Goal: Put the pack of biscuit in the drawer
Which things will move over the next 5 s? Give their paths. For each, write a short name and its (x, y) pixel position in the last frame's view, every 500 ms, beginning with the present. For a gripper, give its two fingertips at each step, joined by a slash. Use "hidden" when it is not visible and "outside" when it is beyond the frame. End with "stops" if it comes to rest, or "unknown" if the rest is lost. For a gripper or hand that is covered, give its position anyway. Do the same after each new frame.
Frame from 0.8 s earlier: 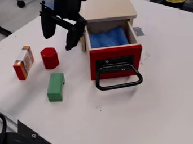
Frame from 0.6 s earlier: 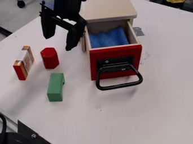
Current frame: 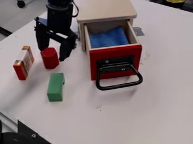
orange and white biscuit pack: (24, 63) (24, 63) (24, 63) (22, 63) (21, 63) (21, 54) (30, 43) (55, 38) (78, 31) (92, 15) (102, 17)
black robot gripper: (43, 50)/(62, 60) (20, 54)/(38, 63) (8, 55)/(24, 64) (9, 58)/(22, 65) (12, 58)/(22, 63) (14, 50)/(23, 54) (22, 38)/(32, 42) (49, 33)/(58, 38) (73, 27)/(81, 31) (88, 11)/(97, 15) (99, 13)/(107, 17)

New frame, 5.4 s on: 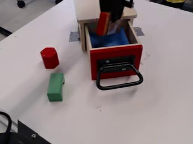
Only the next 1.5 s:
orange and white biscuit pack: (109, 23) (116, 30) (112, 34) (107, 36)
black robot gripper: (106, 18)/(115, 22) (112, 26)/(120, 29) (108, 27)/(124, 33) (97, 14)/(117, 20)

